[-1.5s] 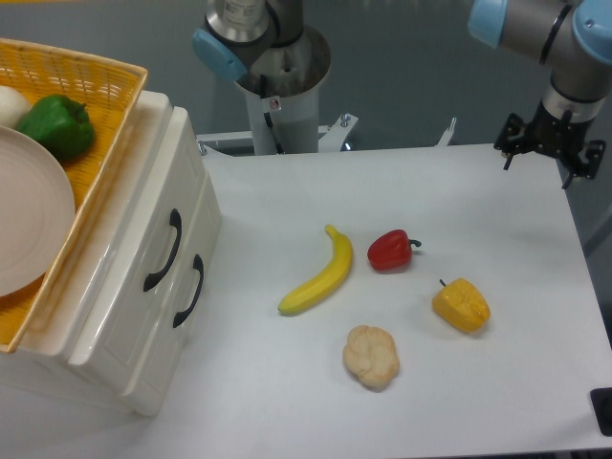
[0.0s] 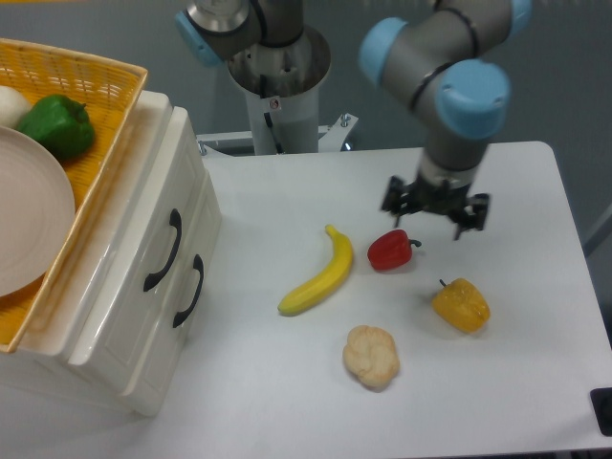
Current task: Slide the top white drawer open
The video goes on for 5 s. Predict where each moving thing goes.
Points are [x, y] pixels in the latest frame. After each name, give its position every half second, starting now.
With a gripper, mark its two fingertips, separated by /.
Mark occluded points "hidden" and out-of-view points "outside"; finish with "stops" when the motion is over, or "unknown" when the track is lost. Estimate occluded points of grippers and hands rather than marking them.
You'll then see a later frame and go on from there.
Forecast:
top white drawer: [69, 242] [69, 242] [69, 242] [69, 242] [69, 242] [69, 242] [69, 242] [69, 242] [73, 243] [86, 245] [102, 247]
gripper: [456, 233]/[401, 221] [375, 258]/[319, 255] [304, 271]/[247, 266] [251, 269]/[193, 258] [230, 263]/[173, 251] [223, 263]/[167, 249] [222, 265]/[166, 252] [221, 267]/[165, 254] [226, 270]/[170, 257] [241, 268]/[186, 257] [256, 270]/[200, 261]

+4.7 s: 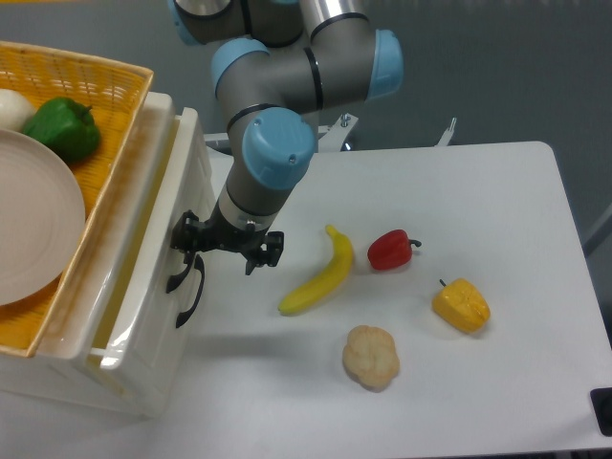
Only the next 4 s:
top white drawer: [91, 246] [107, 248] [128, 250] [149, 252] [169, 254] [185, 255] [192, 257] stops
gripper: [245, 268]/[189, 257] [263, 270]/[206, 261] [286, 268]/[230, 262] [304, 269]/[248, 264] [324, 271]/[269, 268] [343, 270]/[288, 268] [345, 273]/[291, 270] [342, 278]/[290, 274] [357, 277]/[305, 273]

